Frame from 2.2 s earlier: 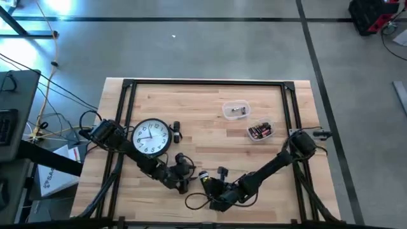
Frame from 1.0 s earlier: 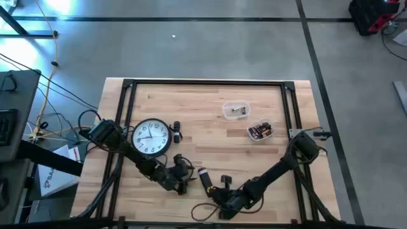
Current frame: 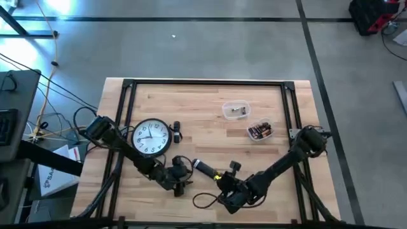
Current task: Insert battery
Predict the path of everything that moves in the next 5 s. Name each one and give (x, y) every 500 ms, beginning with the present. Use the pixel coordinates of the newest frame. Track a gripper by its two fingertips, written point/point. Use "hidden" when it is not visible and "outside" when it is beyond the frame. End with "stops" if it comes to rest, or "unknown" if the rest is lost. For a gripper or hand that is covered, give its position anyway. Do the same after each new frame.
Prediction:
black remote control: (205, 169) (205, 168) (202, 169) (201, 171) (202, 176) (202, 179) (200, 177) (198, 175) (199, 168) (200, 162) (201, 156)
left gripper: (193, 181)/(193, 183) (190, 182)/(190, 183) (190, 182)/(190, 183) (191, 176)/(192, 183) (193, 171)/(193, 183) (196, 171)/(193, 183) (197, 170)/(195, 181) (198, 171)/(196, 179) (201, 164)/(200, 172) (204, 157)/(204, 164) (207, 151)/(207, 158)
right gripper: (210, 176)/(214, 170) (207, 175)/(212, 168) (205, 176)/(209, 167) (203, 177)/(207, 168) (203, 181)/(207, 172) (203, 184)/(207, 176) (202, 182)/(205, 174) (200, 180)/(203, 172) (199, 179)/(201, 170) (199, 179)/(200, 169) (198, 178)/(199, 167)

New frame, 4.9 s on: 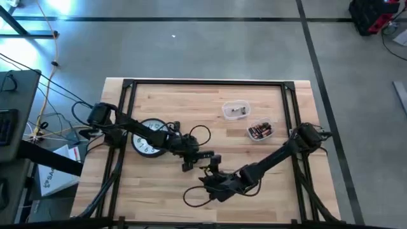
black remote control: (201, 156) (201, 156) (201, 157) (201, 157) (201, 157) (201, 156) hidden (205, 141) stops
left gripper: (207, 151)/(207, 158) (206, 151)/(206, 158) (194, 143)/(195, 153) (185, 149)/(187, 158) (184, 151)/(186, 160) (184, 152)/(185, 161) (184, 151)/(185, 160) (184, 151)/(185, 160) (184, 151)/(185, 160) (185, 152)/(187, 161) (188, 152)/(189, 161)
right gripper: (198, 178)/(199, 167) (197, 176)/(198, 165) (197, 176)/(198, 165) (194, 176)/(195, 165) (195, 168)/(195, 157) (198, 161)/(196, 152) (200, 150)/(200, 142) (200, 144)/(204, 136) (199, 143)/(206, 134) (207, 142)/(214, 132) (222, 140)/(227, 130)

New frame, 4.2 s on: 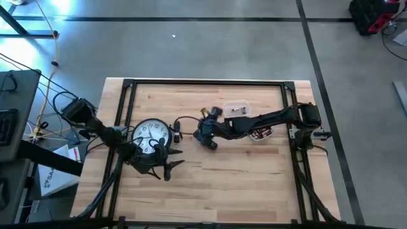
small black flashlight: (177, 132) (177, 132) (177, 132) (177, 132) (177, 132) (177, 132) (177, 132) (177, 132) (177, 131) (178, 129) (180, 122)
left gripper: (184, 151)/(185, 160) (187, 152)/(188, 161) (189, 152)/(190, 161) (192, 153)/(193, 162) (179, 139)/(181, 148) (160, 135)/(162, 145) (159, 135)/(160, 145) (164, 132)/(167, 142) (160, 135)/(164, 144) (154, 141)/(157, 149) (154, 139)/(157, 148)
right gripper: (198, 143)/(206, 133) (213, 141)/(219, 131) (228, 139)/(232, 129) (241, 141)/(243, 131) (229, 150)/(232, 140) (218, 161)/(219, 150) (206, 172)/(208, 160) (196, 146)/(198, 135) (183, 139)/(186, 131) (176, 135)/(182, 132) (181, 127)/(184, 119)

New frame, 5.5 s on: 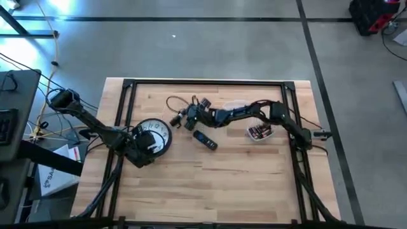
small black flashlight: (179, 118) (178, 117) (178, 117) (179, 111) (179, 109) (179, 112) (175, 126) (178, 138) (181, 144) stops
right gripper: (182, 118)/(178, 113) (182, 116)/(175, 114) (182, 116)/(175, 114) (182, 112)/(175, 111) (183, 110)/(176, 109) (183, 113)/(176, 112) (179, 128)/(172, 129) (183, 140)/(180, 137) (191, 146)/(191, 141) stops

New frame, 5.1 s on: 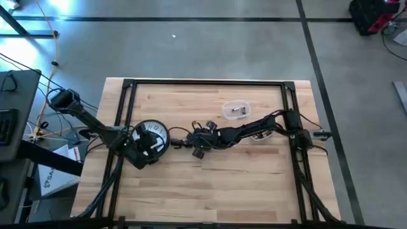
clear plastic tub with a few batteries: (236, 109) (236, 109) (236, 109) (236, 109) (236, 109) (247, 110) (251, 111) stops
left gripper: (159, 139)/(162, 144) (159, 141)/(162, 145) (159, 143)/(162, 146) (166, 155)/(167, 157) (172, 152)/(173, 153) (171, 140)/(173, 149) (166, 135)/(166, 145) (162, 131)/(161, 141) (159, 132)/(158, 142) (157, 134)/(155, 144) (158, 130)/(156, 139)
right gripper: (189, 145)/(189, 141) (191, 143)/(191, 139) (193, 141)/(193, 137) (206, 124)/(207, 122) (225, 114)/(226, 112) (242, 113)/(243, 111) (245, 114)/(247, 111) (241, 120)/(242, 118) (244, 125)/(244, 123) (248, 130)/(248, 128) (255, 131)/(255, 129)

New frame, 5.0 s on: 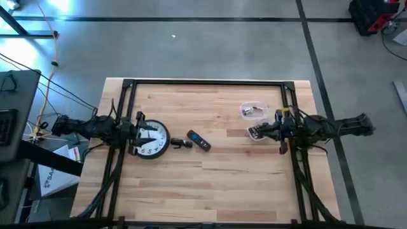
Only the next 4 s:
left gripper: (158, 130)/(156, 139) (158, 127)/(157, 137) (160, 130)/(158, 139) (161, 130)/(160, 136) (162, 131)/(162, 132) stops

